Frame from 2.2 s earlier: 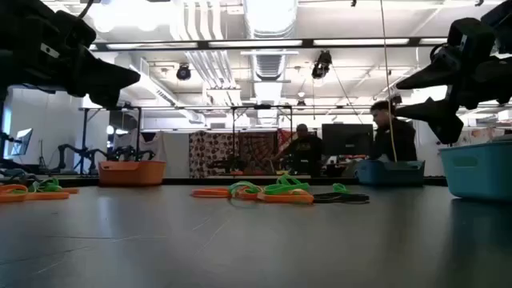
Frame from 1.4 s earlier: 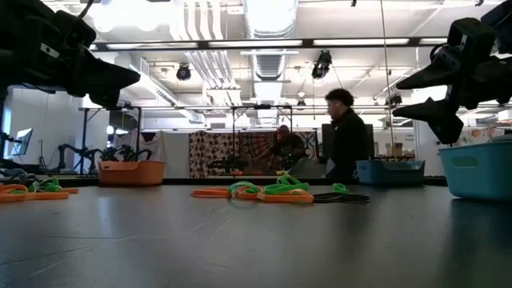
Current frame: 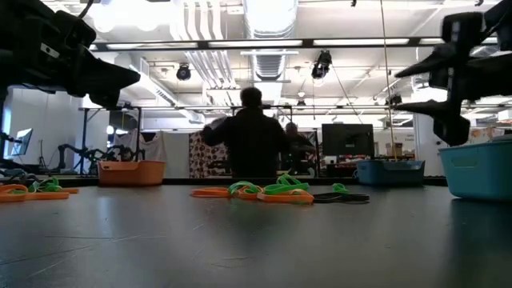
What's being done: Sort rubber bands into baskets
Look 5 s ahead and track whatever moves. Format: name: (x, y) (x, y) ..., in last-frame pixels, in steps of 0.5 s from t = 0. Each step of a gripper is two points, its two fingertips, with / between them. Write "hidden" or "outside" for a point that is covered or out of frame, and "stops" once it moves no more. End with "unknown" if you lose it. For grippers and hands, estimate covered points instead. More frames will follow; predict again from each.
teal plastic basket: (494, 171) (494, 171) (486, 171) (453, 171) (451, 171) (456, 171) (461, 171) (465, 171) stops
right gripper: (394, 76)/(392, 108) (382, 116)/(384, 131) (371, 154)/(376, 157) (348, 169)/(352, 172) (370, 158)/(374, 159) (410, 159)/(414, 159) (450, 159)/(453, 160) (485, 149)/(489, 149) (501, 107)/(507, 106) outside outside

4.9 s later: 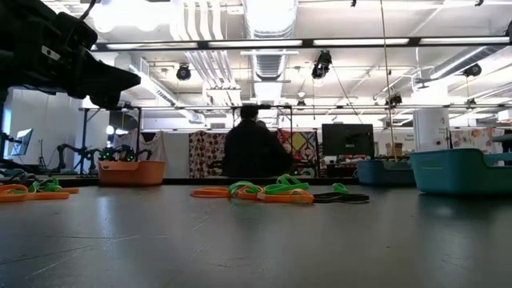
right gripper: outside outside outside (464, 124)/(468, 124) (463, 151)/(468, 151) (459, 141)/(466, 140) outside outside outside outside outside

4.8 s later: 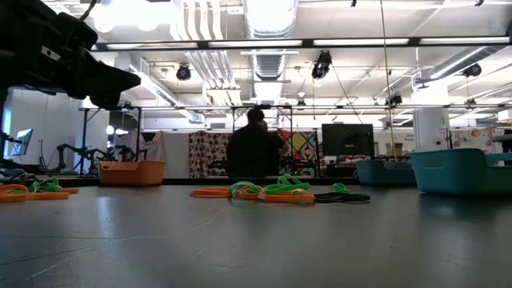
green rubber band: (341, 190) (341, 190) (341, 190) (341, 190) (341, 190) (341, 190) (341, 190) (345, 176) (350, 159) (354, 142) hidden
left gripper: (141, 77)/(139, 82) (141, 77)/(139, 82) (141, 77)/(139, 82) (141, 77)/(139, 82) (141, 73)/(140, 77) (142, 66)/(141, 71) (143, 60)/(142, 64) (157, 64)/(155, 69) (174, 70)/(170, 78) (190, 77)/(185, 87) (206, 86)/(196, 99)
right gripper: outside (410, 120)/(414, 120) (395, 139)/(404, 139) (380, 159)/(394, 159) (365, 172)/(379, 172) (351, 181)/(361, 180) (336, 190)/(343, 189) (341, 176)/(346, 175) (350, 157)/(355, 156) (360, 138)/(363, 138) (374, 163)/(379, 163)

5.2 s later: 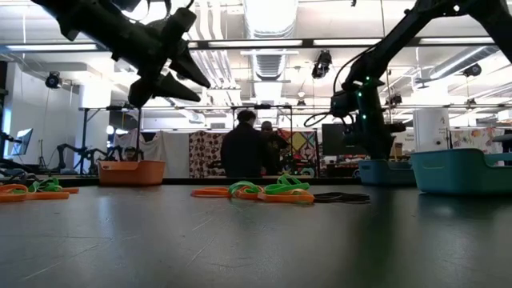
green rubber band: (286, 186) (286, 186) (286, 186) (286, 186) (284, 187) (294, 175) (323, 160) (375, 145) hidden hidden hidden
left gripper: (210, 86)/(200, 100) (206, 82)/(197, 95) (197, 85)/(190, 99) (198, 94)/(195, 108) (204, 146)/(199, 157) (206, 175)/(198, 183) (209, 158)/(202, 169) (216, 88)/(213, 104) (208, 80)/(204, 95) (208, 58)/(205, 75) (186, 26)/(189, 45)
right gripper: (378, 168)/(384, 168) (362, 137)/(372, 136) (327, 108)/(338, 119) (303, 145)/(312, 156) (299, 185)/(307, 189) (306, 167)/(312, 169) (333, 146)/(337, 147) (378, 131)/(382, 131) (388, 159)/(391, 159) (382, 158)/(394, 157) (327, 100)/(336, 108)

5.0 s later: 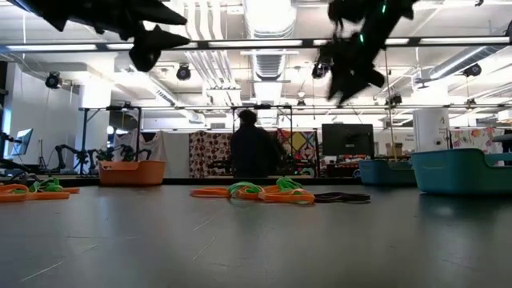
green rubber band: (288, 184) (288, 184) (288, 184) (290, 176) (317, 110) (382, 130) hidden hidden hidden hidden hidden
left gripper: (187, 22)/(190, 41) (173, 93)/(175, 109) (165, 119)/(168, 136) (164, 135)/(167, 150) (176, 132)/(179, 147) (204, 126)/(204, 143) (203, 131)/(201, 147) (200, 99)/(199, 119) (213, 66)/(215, 84) (198, 64)/(202, 85) (189, 72)/(194, 94)
right gripper: (329, 98)/(338, 106) (299, 122)/(311, 132) (286, 173)/(293, 178) (291, 175)/(296, 176) (313, 98)/(318, 99) (376, 122)/(379, 122) (385, 141)/(391, 140) (384, 146)/(392, 142) (340, 96)/(344, 107) (309, 138)/(314, 146) (275, 171)/(282, 175)

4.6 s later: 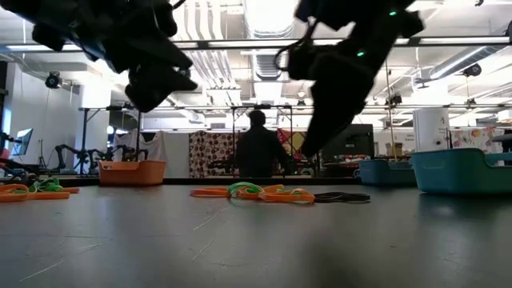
green rubber band: (244, 190) (242, 191) (239, 190) (236, 175) (242, 134) (262, 161) (295, 169) (347, 148) (374, 157) hidden hidden
orange rubber band: (249, 194) (250, 194) (249, 191) (247, 176) (248, 144) (258, 170) (263, 186) stops
left gripper: (193, 64)/(198, 86) (188, 75)/(192, 97) (181, 82)/(185, 105) (176, 84)/(180, 106) (188, 86)/(191, 105) (183, 91)/(184, 108) (174, 99)/(175, 115) (162, 113)/(164, 127) (167, 120)/(168, 133) (169, 121)/(170, 134) (176, 112)/(176, 126)
right gripper: (302, 151)/(307, 158) (266, 178)/(272, 181) (241, 191)/(247, 192) (236, 172)/(240, 174) (242, 132)/(246, 134) (259, 162)/(263, 163) (289, 170)/(294, 170) (341, 146)/(345, 146) (368, 157)/(372, 157) (371, 159)/(377, 157) (344, 140)/(353, 140)

